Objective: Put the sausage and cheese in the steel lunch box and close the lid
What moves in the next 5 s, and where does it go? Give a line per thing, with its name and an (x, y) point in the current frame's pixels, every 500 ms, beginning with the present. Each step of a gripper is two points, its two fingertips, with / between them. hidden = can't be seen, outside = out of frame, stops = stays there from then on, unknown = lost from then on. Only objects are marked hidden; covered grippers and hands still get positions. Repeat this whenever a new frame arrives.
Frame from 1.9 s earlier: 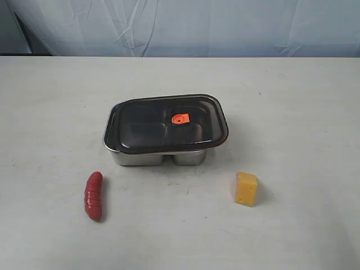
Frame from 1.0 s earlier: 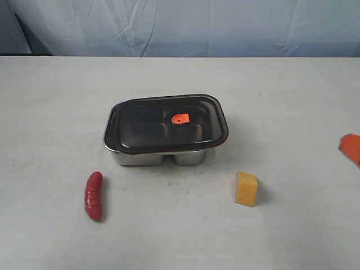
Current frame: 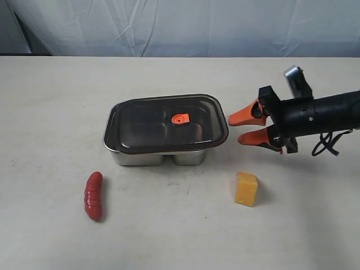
dark translucent lid with orange valve: (168, 124) (163, 120) (159, 100) (257, 57) (288, 101) (290, 148) (290, 155) stops
yellow cheese wedge: (246, 189) (246, 189) (246, 189) (246, 189) (246, 189) (245, 191) (244, 192) (243, 194) (240, 200) (236, 204) (230, 207)
robot's right gripper: (228, 120)/(240, 138) (204, 123)/(209, 130) (198, 92)/(200, 97) (271, 49)/(278, 47) (315, 117)/(320, 109) (284, 178)/(297, 164) (242, 181)/(267, 170) (238, 210)/(248, 177) (238, 201)/(243, 190) (223, 168)/(223, 168) (210, 192)/(246, 180)

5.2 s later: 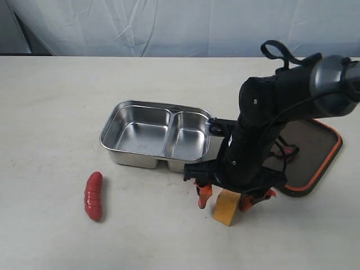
red sausage: (93, 196) (93, 196) (93, 196) (93, 196) (93, 196) (93, 196) (94, 196) (102, 179) (128, 113) (149, 129) (150, 142)
yellow cheese wedge: (227, 208) (229, 199) (213, 151) (201, 133) (194, 141) (188, 146) stops
robot's right gripper: (201, 204)/(240, 206) (215, 216)/(237, 214) (191, 138)/(212, 135) (187, 144)/(203, 135) (175, 143)/(200, 132) (112, 152)/(144, 139) (72, 196)/(96, 181) (83, 210)/(101, 197) (128, 122)/(143, 112) (142, 138)/(155, 127) (141, 154)/(176, 127)

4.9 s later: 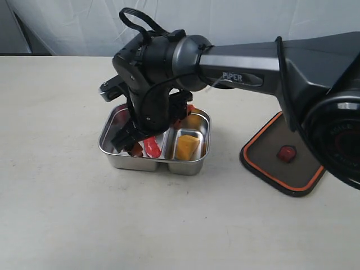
dark translucent lid with orange valve: (291, 152) (291, 152) (291, 152) (291, 152) (290, 149) (288, 130) (274, 112) (173, 98) (87, 87) (48, 100) (22, 100)
robot's left gripper: outside outside outside outside outside outside outside outside outside outside/(6, 165) outside
robot's right gripper: (138, 153)/(172, 127) (150, 108)/(190, 76) (237, 136)/(277, 104) (236, 170)/(271, 144) (231, 168)/(255, 152) (248, 167)/(254, 163) (214, 128)/(222, 124) (81, 108)/(84, 107) (41, 101)/(45, 100) outside/(2, 103) outside

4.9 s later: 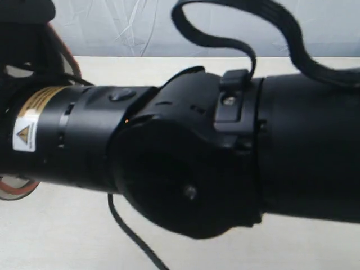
dark translucent lid with orange valve: (24, 107) (13, 75) (3, 42) (8, 75) (14, 108) (20, 141) (27, 150) (35, 166) (56, 153) (97, 122) (146, 100)
robot's left gripper: outside/(5, 163) outside outside outside outside outside outside outside outside outside outside
robot's right gripper: outside outside (51, 141)/(98, 119) (150, 69)/(176, 79) (112, 61)/(131, 87) (84, 88)/(108, 111) (65, 101)/(88, 122) (74, 112)/(88, 122) (78, 91)/(88, 97) (112, 76)/(119, 81) (170, 72)/(176, 77)

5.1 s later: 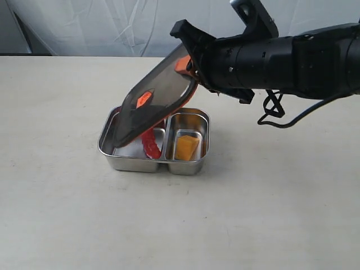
dark translucent lid with orange valve: (156, 96) (149, 98) (92, 80) (61, 71) (54, 76) (65, 104) (68, 114) (66, 112) (62, 115) (62, 120) (60, 117)
robot's left gripper: outside outside outside/(21, 157) (16, 101)/(28, 125) (17, 97)/(25, 118) (20, 100)/(24, 112) (19, 103)/(23, 115) (18, 104)/(22, 116) (18, 110)/(22, 122) (13, 108)/(17, 120) (11, 110)/(15, 122)
robot's right gripper: (176, 67)/(182, 72) (175, 69)/(181, 76) (119, 31)/(125, 40) (82, 36)/(89, 46) (96, 66)/(105, 72) (101, 87)/(138, 102) (150, 104)/(161, 111) (142, 102)/(153, 112) (129, 92)/(155, 120) (113, 105)/(141, 129) (112, 108)/(140, 134)

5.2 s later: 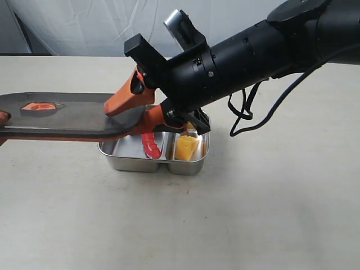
dark translucent lid with orange valve: (58, 115) (54, 114) (56, 120) (79, 110) (114, 91) (136, 95) (147, 114) (149, 125) (153, 131) stops
robot's left gripper: (11, 115)/(15, 127) (18, 125)/(22, 138) (17, 117)/(38, 168) (18, 131)/(32, 175) (5, 126)/(25, 170) outside/(19, 168) outside/(19, 168) outside/(18, 167) stops
robot's right gripper: (104, 106)/(128, 126) (111, 104)/(124, 114) (111, 100)/(123, 108) (121, 91)/(129, 96) (135, 75)/(143, 80) (181, 65)/(186, 72) (188, 101)/(191, 108) (191, 113)/(194, 119) (198, 125)/(202, 131) (195, 133)/(201, 139) (195, 135)/(201, 140)

